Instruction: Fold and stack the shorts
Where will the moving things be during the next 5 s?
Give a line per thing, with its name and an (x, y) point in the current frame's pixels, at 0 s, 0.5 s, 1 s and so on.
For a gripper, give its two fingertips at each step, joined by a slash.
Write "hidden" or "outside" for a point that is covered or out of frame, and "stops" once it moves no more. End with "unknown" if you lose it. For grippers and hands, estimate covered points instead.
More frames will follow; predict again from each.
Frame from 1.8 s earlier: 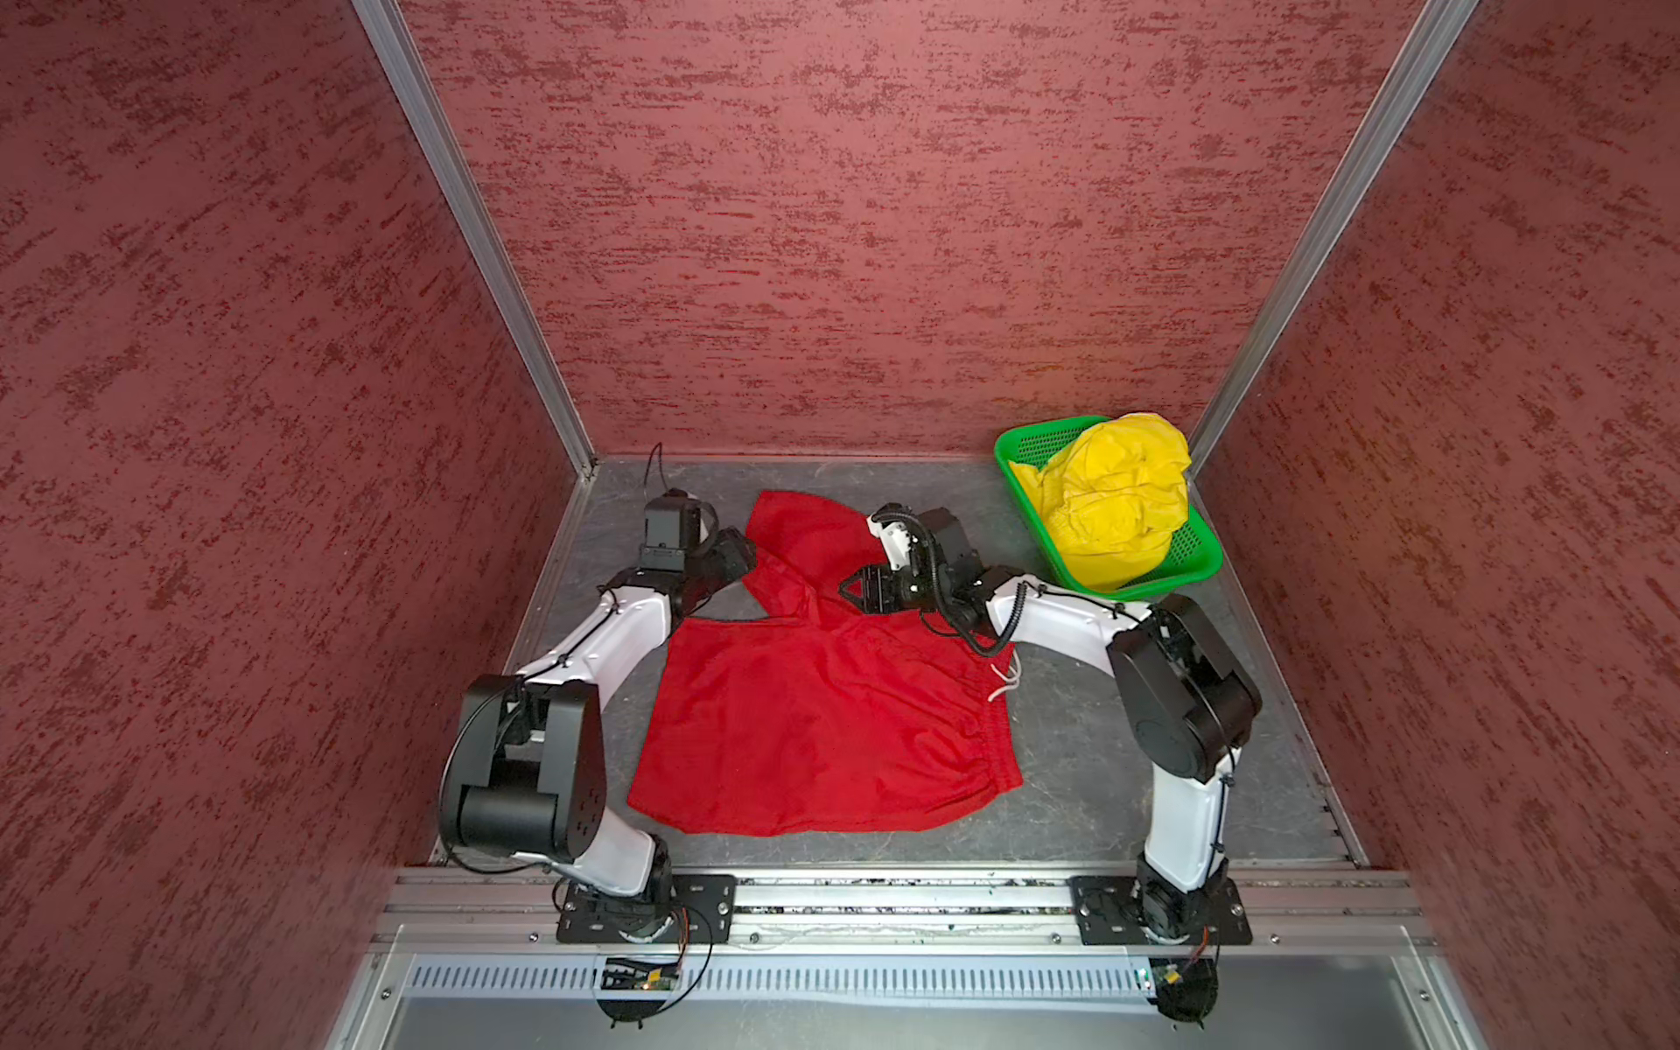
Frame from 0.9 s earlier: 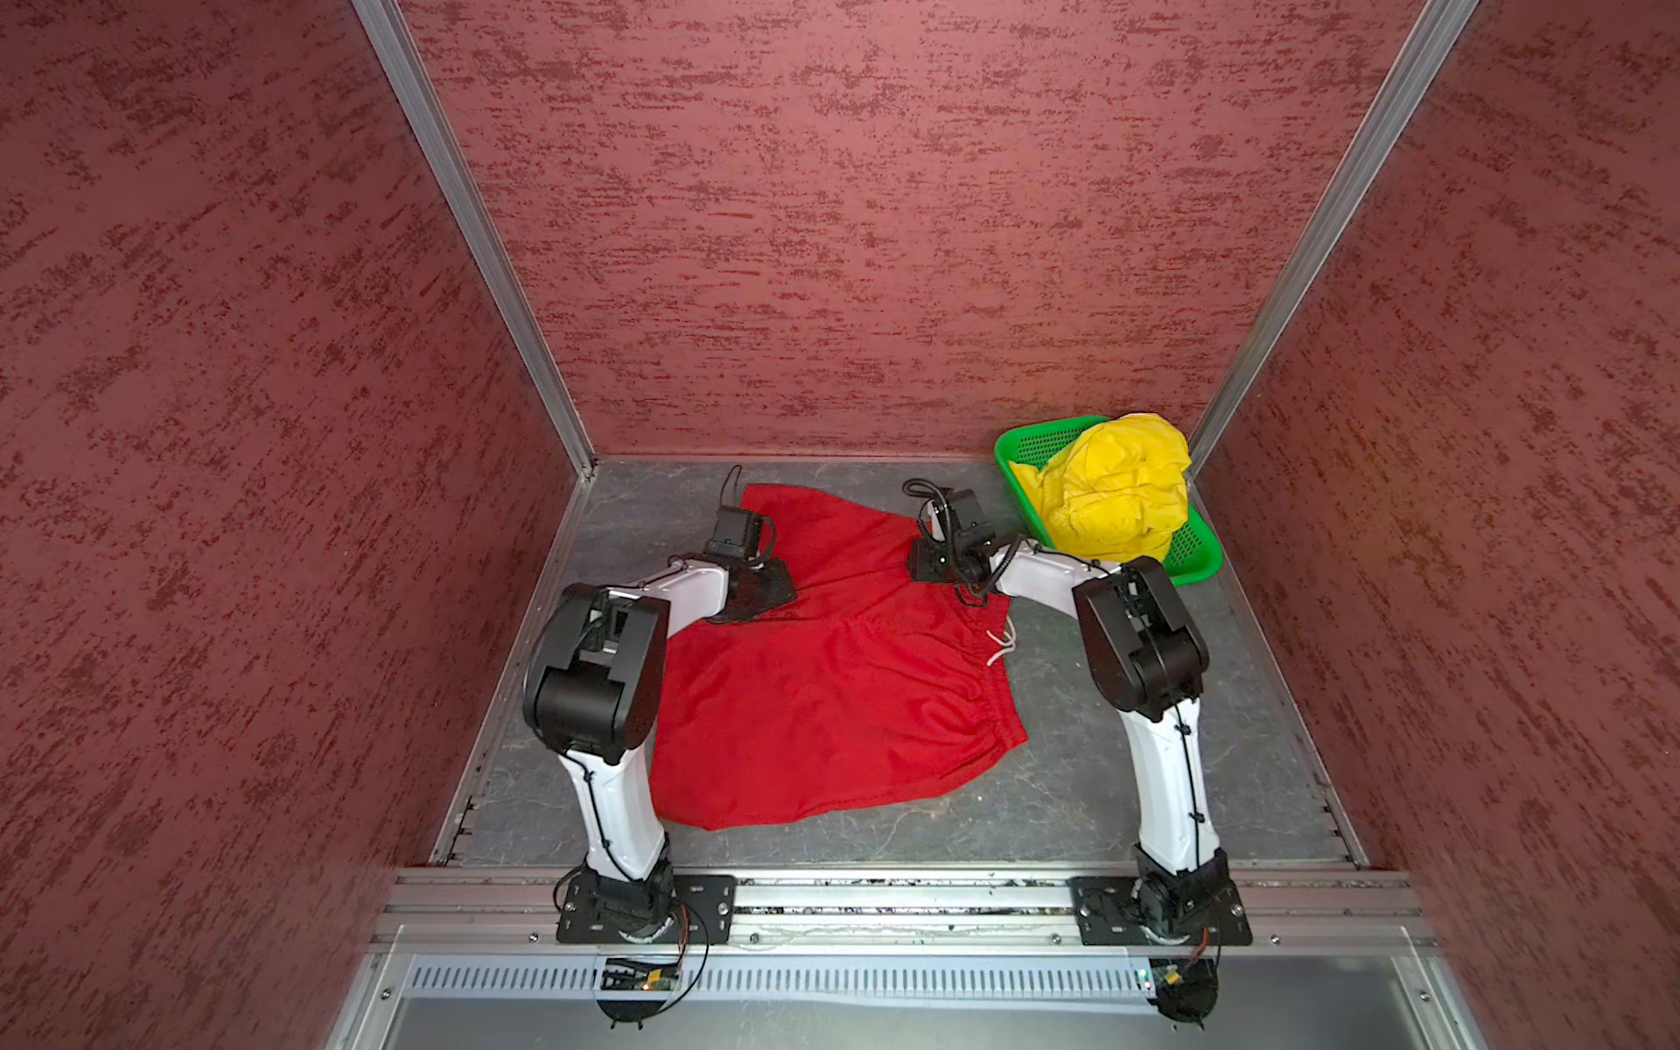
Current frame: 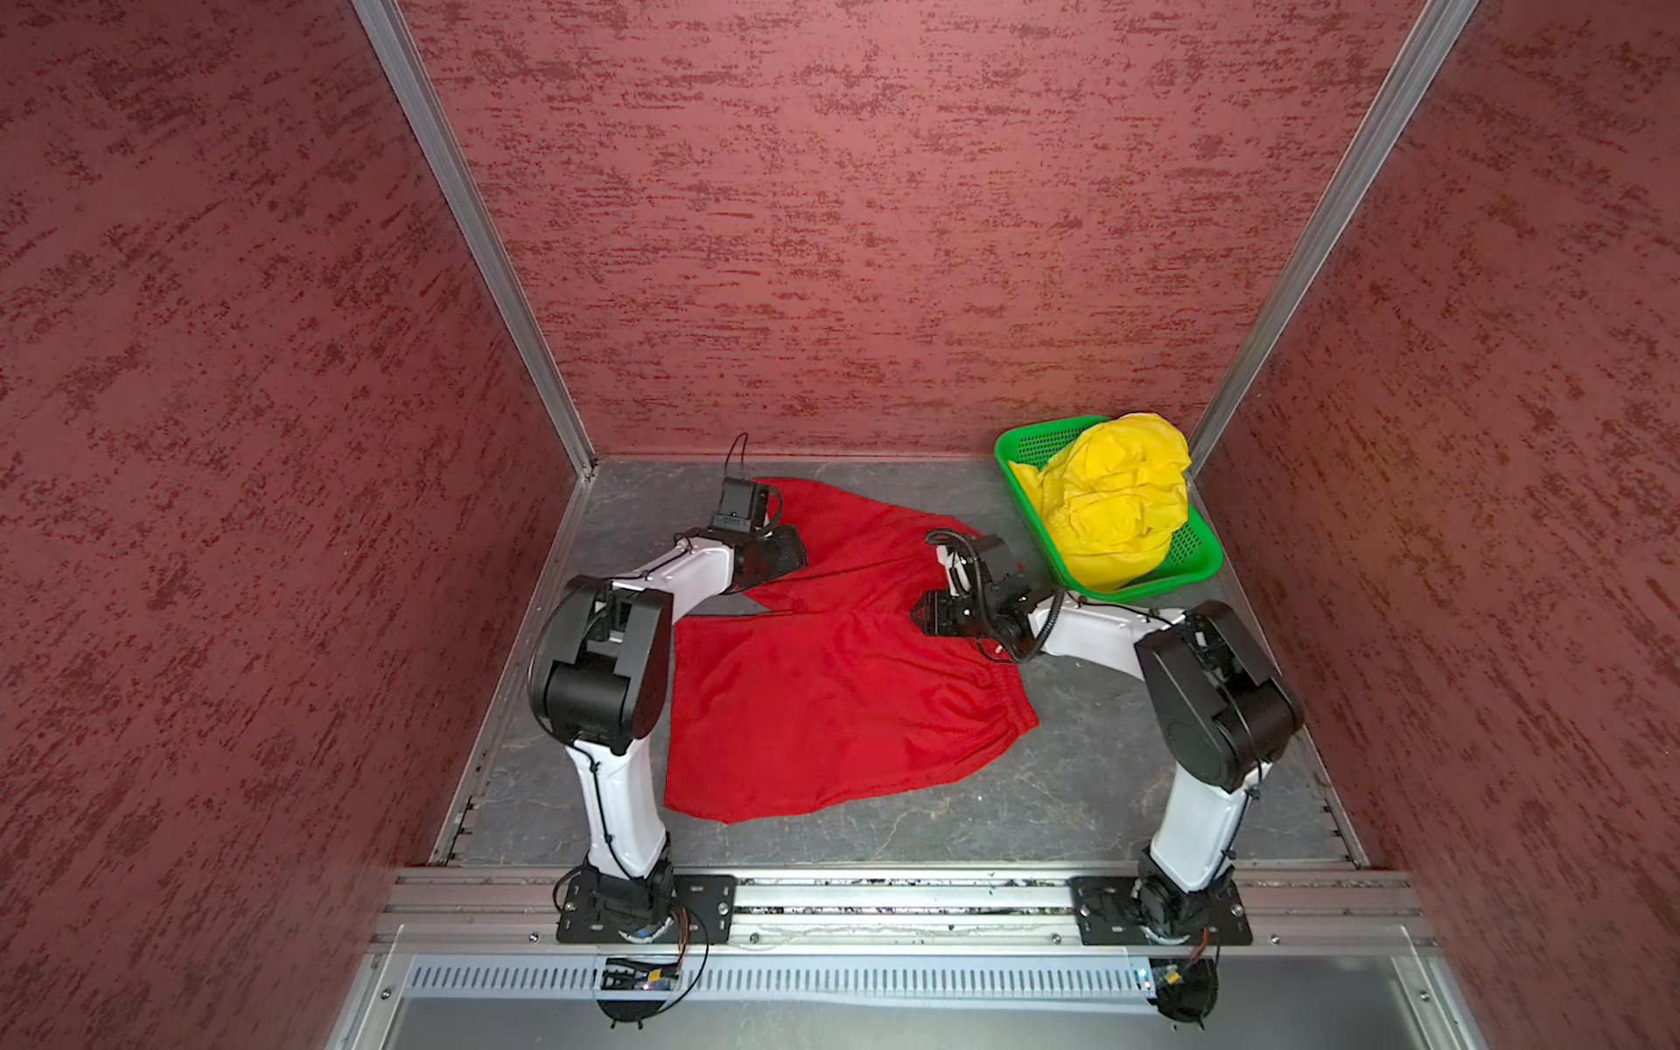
red shorts: (843, 659) (845, 659) (845, 661) (856, 670) (872, 682) stops
robot's left gripper: (771, 563)/(802, 551) (724, 591)/(755, 573) (730, 565)/(761, 548) (747, 586)/(776, 571) (726, 610)/(758, 591) (698, 539)/(726, 523) (718, 531)/(742, 518) (737, 524)/(738, 524) (729, 461)/(730, 461) (712, 489)/(737, 478) (712, 597)/(738, 580)
robot's right gripper: (914, 612)/(940, 613) (943, 622)/(972, 623) (911, 575)/(940, 575) (891, 636)/(919, 635) (933, 646)/(963, 644) (839, 587)/(866, 581) (846, 630)/(872, 624) (850, 635)/(876, 631) (862, 643)/(888, 639) (864, 611)/(894, 607) (851, 596)/(879, 592)

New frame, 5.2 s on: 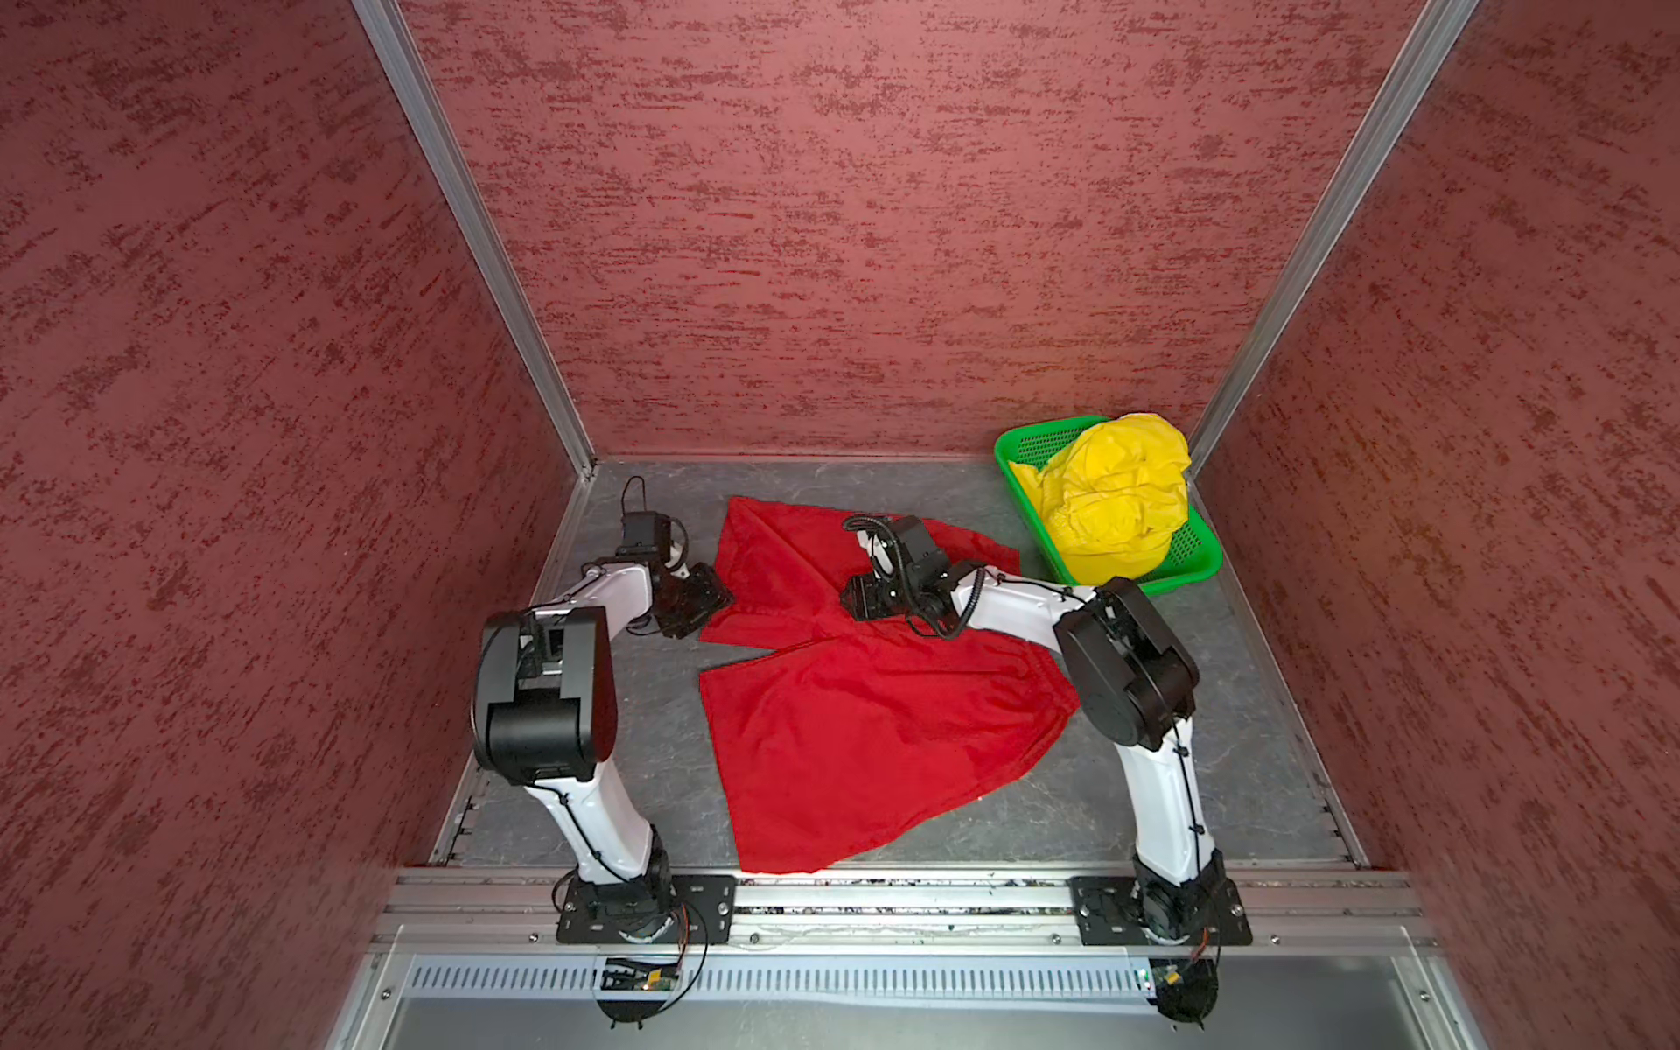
robot's left gripper: (708, 617)/(733, 598) (714, 608)/(741, 586) (733, 598)/(748, 587) (740, 592)/(741, 592) (694, 610)/(702, 602) (683, 612)/(692, 604) (687, 612)/(699, 600) (717, 605)/(741, 584) (706, 591)/(732, 567) (740, 595)/(761, 576) (751, 587)/(752, 586)
robot's right gripper: (844, 597)/(872, 593) (839, 602)/(867, 597) (839, 601)/(866, 597) (841, 599)/(868, 594) (758, 598)/(783, 576) (756, 612)/(773, 594) (783, 619)/(783, 618) (783, 600)/(783, 600) (779, 605)/(779, 605) (773, 612)/(773, 612) (768, 621)/(774, 606)

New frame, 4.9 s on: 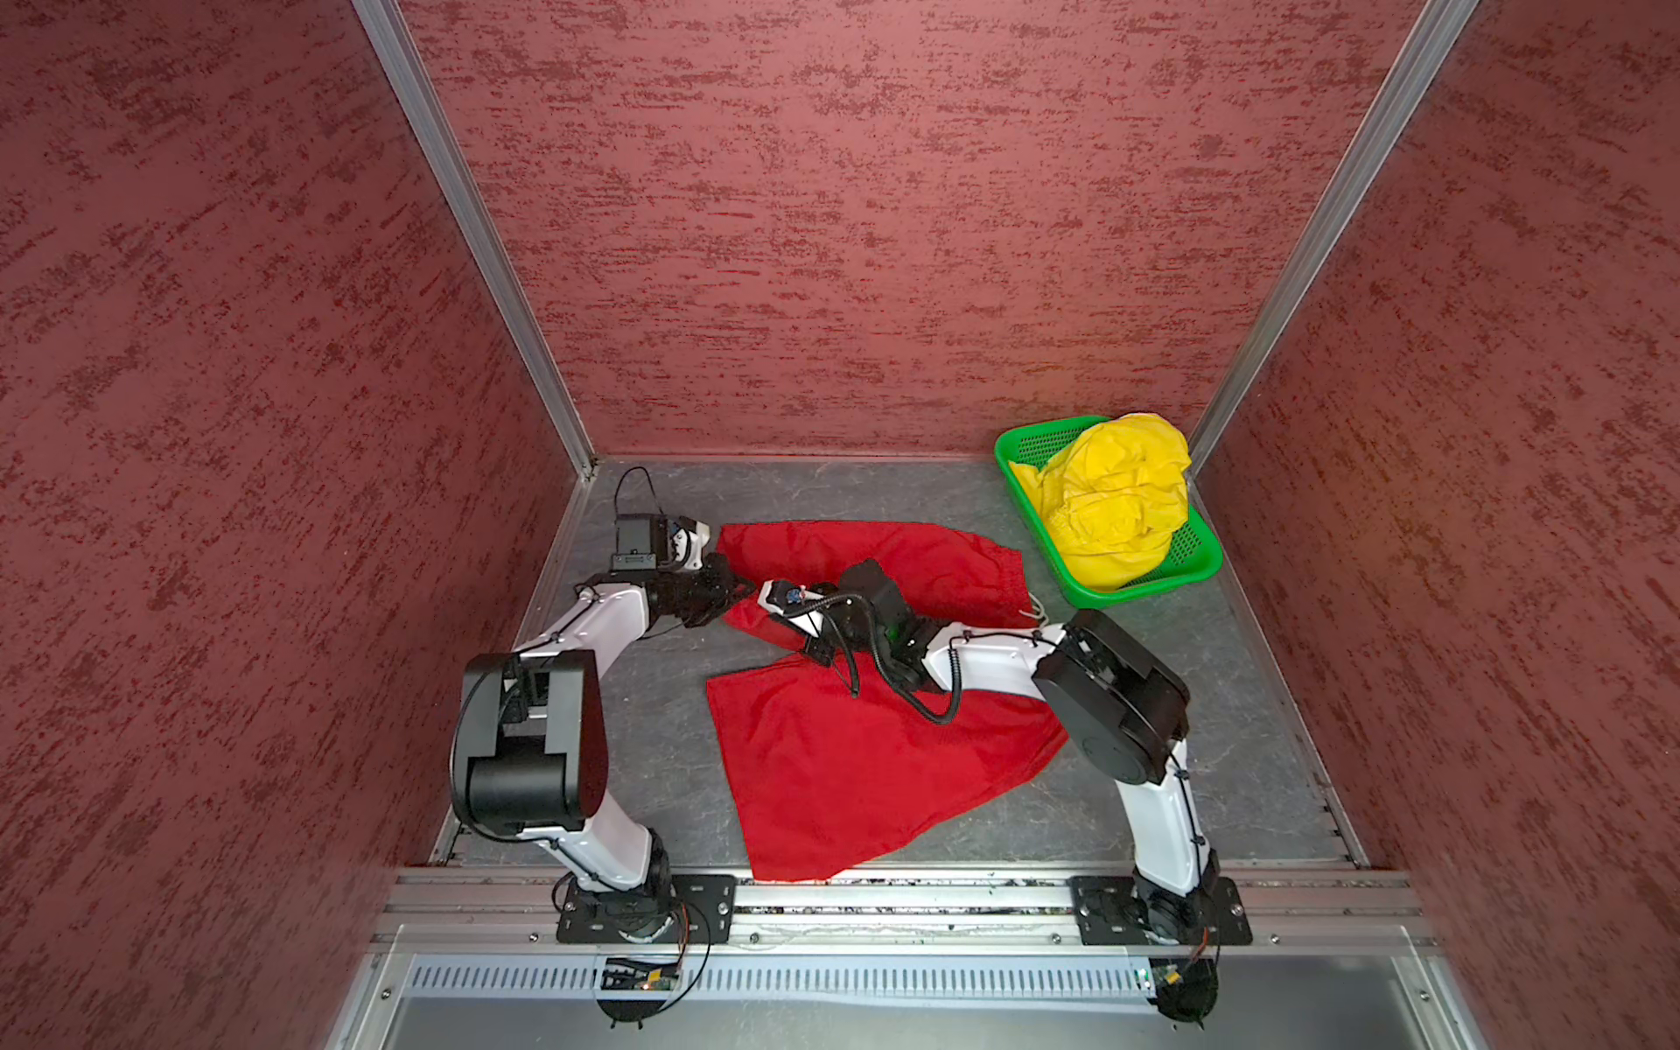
red shorts: (877, 693) (877, 693) (877, 693) (875, 689) (874, 688) (874, 688) (857, 669) (839, 654) (832, 648) (833, 642) (834, 633)
robot's left gripper: (752, 588)/(754, 586) (740, 599)/(741, 599) (736, 614)/(736, 614) (709, 620)/(714, 617) (718, 605)/(741, 594) (759, 581)/(767, 577) (763, 545)/(765, 544) (743, 510)/(755, 503) (742, 549)/(761, 542) (745, 645)/(758, 639) (756, 612)/(768, 606)
robot's right gripper: (771, 616)/(772, 613) (783, 591)/(800, 573) (786, 577)/(806, 571) (817, 536)/(838, 535) (838, 536)/(862, 535) (881, 598)/(905, 597) (890, 635)/(915, 638) (850, 580)/(874, 589) (911, 588)/(935, 593) (1005, 658)/(1034, 672) (1007, 689)/(1027, 712)

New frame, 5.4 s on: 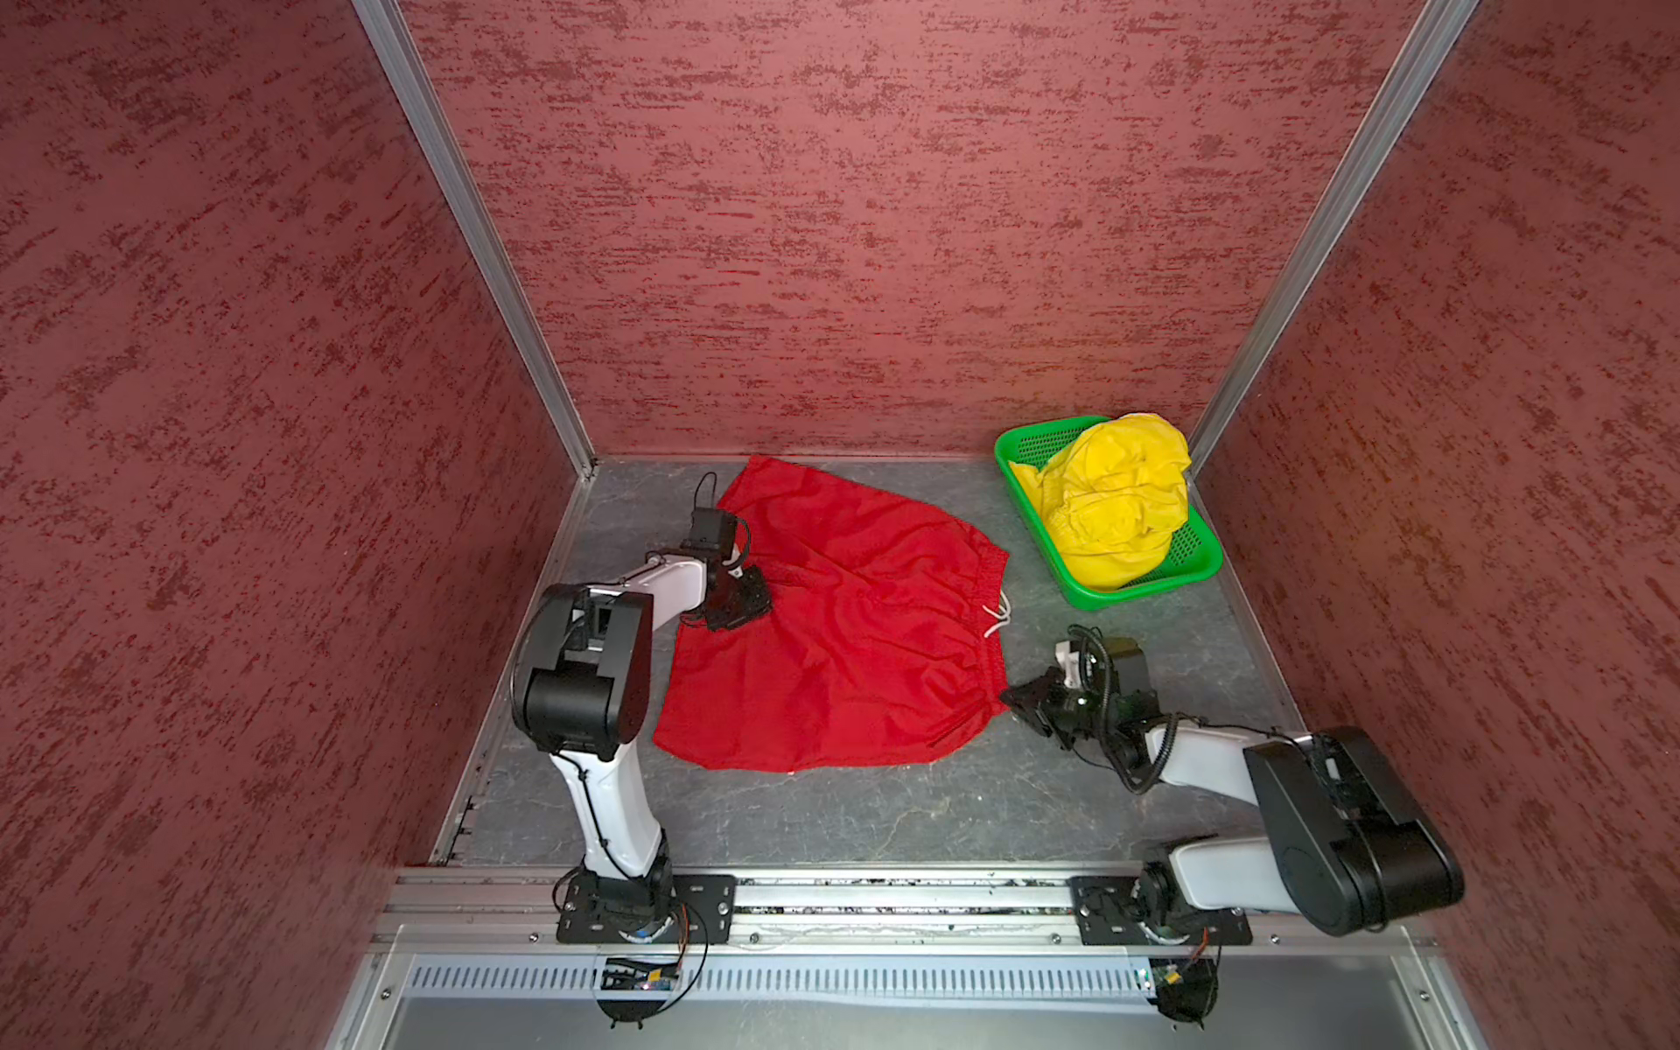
robot's left gripper: (754, 614)/(769, 606) (807, 576)/(836, 577) (970, 659)/(994, 685) (976, 680)/(979, 683) (980, 692)/(985, 700) (978, 699)/(991, 727) (890, 659)/(923, 674) (715, 715)/(748, 681) (651, 789)/(674, 745) (654, 780)/(671, 746) (659, 759)/(660, 757)
robot's right gripper: (1000, 696)/(1001, 698) (995, 667)/(995, 668) (987, 658)/(988, 659) (983, 650)/(997, 670) (973, 666)/(984, 695) (972, 673)/(983, 702) (982, 715)/(988, 724) (988, 720)/(989, 722) stops

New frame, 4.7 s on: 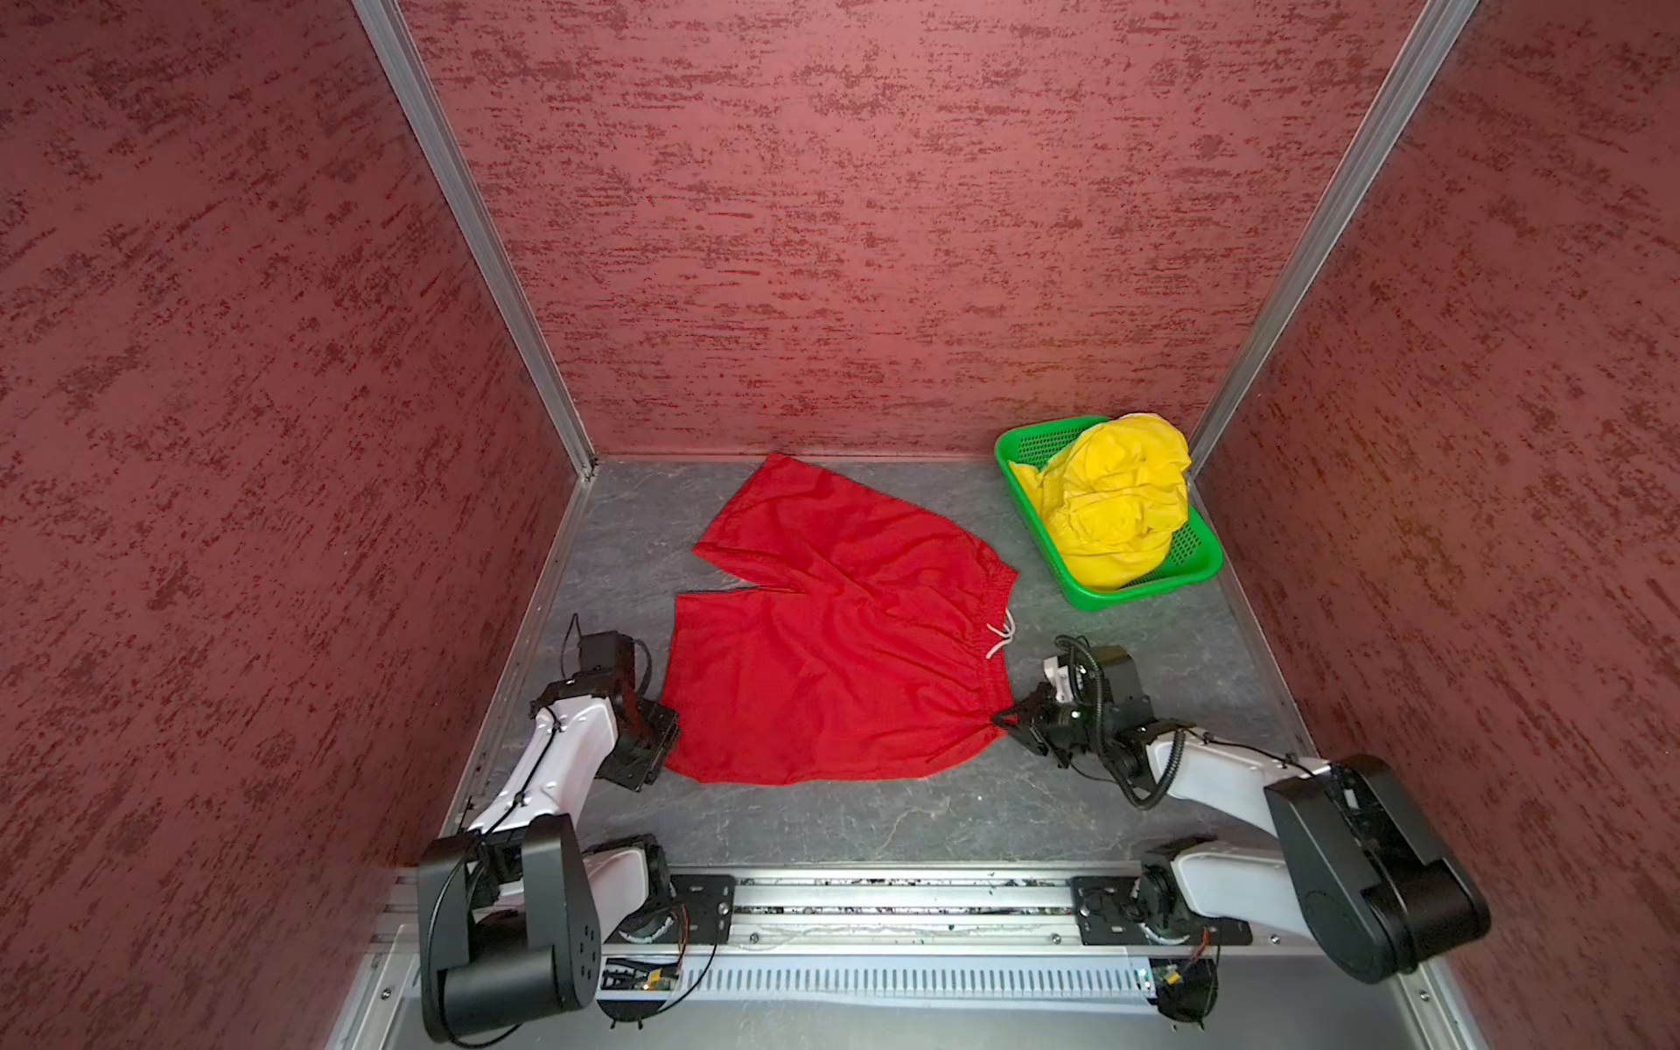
red shorts: (837, 635) (847, 645) (855, 644) (861, 632) (866, 625) (866, 619) (864, 608) (865, 601) (870, 597) stops
robot's left gripper: (657, 770)/(668, 749) (653, 758)/(654, 756) (628, 724)/(629, 723) (612, 654)/(613, 652) (628, 619)/(629, 618) (650, 547)/(651, 546) (668, 505)/(669, 504) (705, 469)/(706, 468) (765, 436)/(766, 435) (797, 424)/(798, 424) (797, 426)/(798, 426)
robot's right gripper: (992, 718)/(994, 720) (996, 735)/(998, 737) (1008, 753)/(1010, 755) (999, 735)/(1001, 738) (1004, 740)/(1006, 742) (995, 718)/(997, 721) (996, 691)/(998, 693) (1003, 688)/(1004, 690) (1015, 682)/(1016, 685) stops

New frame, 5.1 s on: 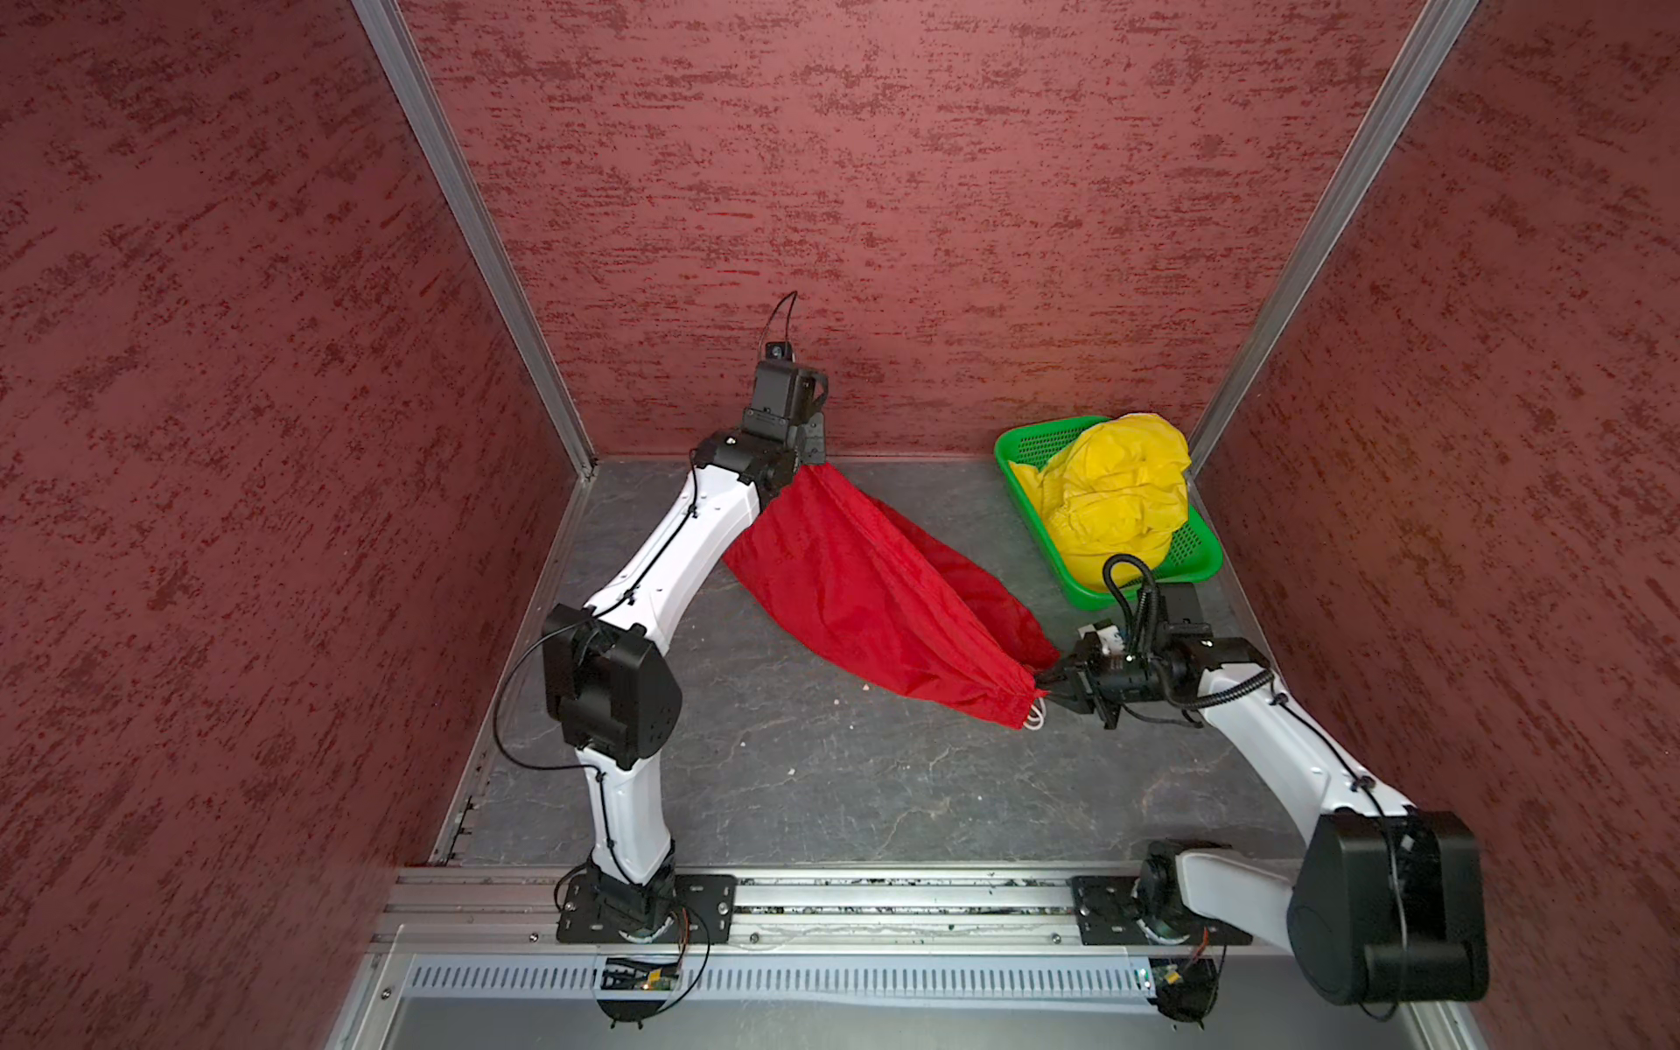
red shorts: (879, 596) (886, 589) (890, 591) (892, 593) (906, 606) (902, 599) (900, 596) (899, 597) (891, 601) (883, 603) (879, 631)
robot's left gripper: (790, 423)/(791, 423) (766, 414)/(767, 414) (785, 411)/(786, 411) (813, 418)/(814, 419) (834, 463)/(836, 463) (819, 481)/(857, 484) (801, 530)/(815, 528) (787, 585)/(787, 585) (757, 612)/(762, 610) (793, 569)/(797, 567) (779, 620)/(780, 619)
robot's right gripper: (1027, 684)/(1028, 687) (1034, 668)/(1035, 671) (1033, 673)/(1034, 676) (1025, 670)/(1026, 673) (1023, 663)/(1024, 667) (1052, 617)/(1054, 646) (1043, 590)/(1052, 605) (986, 628)/(999, 641) (993, 636)/(1012, 651) (920, 629)/(939, 638) (916, 669)/(934, 676)

